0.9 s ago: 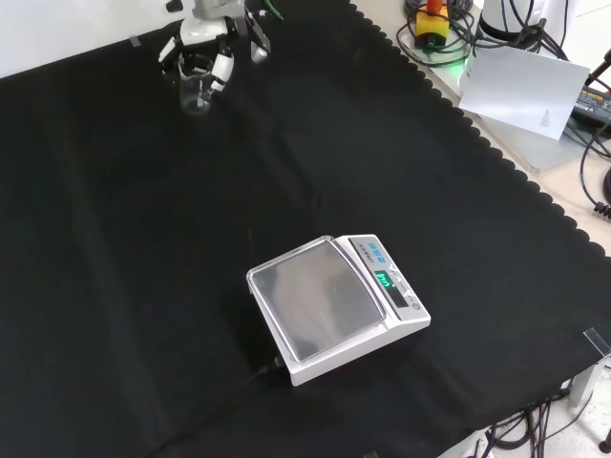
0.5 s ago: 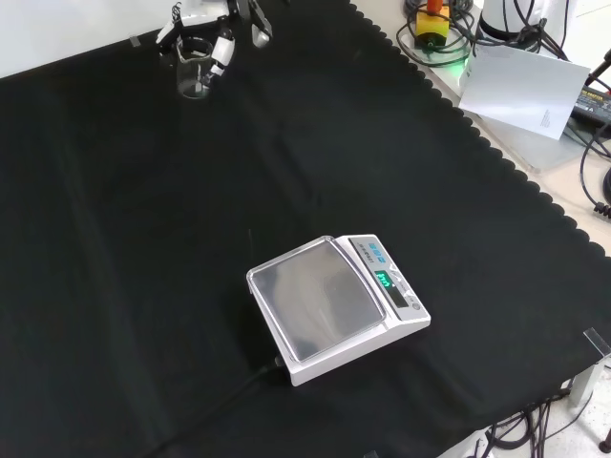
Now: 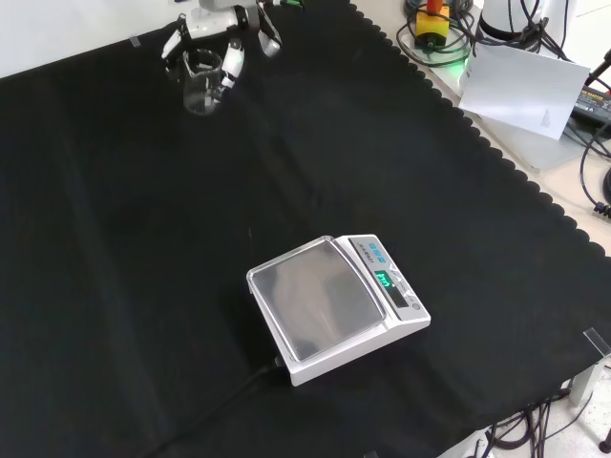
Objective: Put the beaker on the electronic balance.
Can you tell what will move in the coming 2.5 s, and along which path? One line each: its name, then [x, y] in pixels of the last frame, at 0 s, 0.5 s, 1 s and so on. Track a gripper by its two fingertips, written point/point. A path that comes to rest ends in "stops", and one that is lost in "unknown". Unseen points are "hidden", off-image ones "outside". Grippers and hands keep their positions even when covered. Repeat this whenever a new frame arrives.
clear glass beaker: [202, 83] [247, 148] [297, 211] [317, 251] [321, 263] [319, 261]
robot gripper: [177, 77]/[217, 98] [220, 150]/[269, 163] [272, 220]/[327, 222] [292, 261]/[347, 258] [294, 275]/[349, 268] [292, 276]/[347, 265]

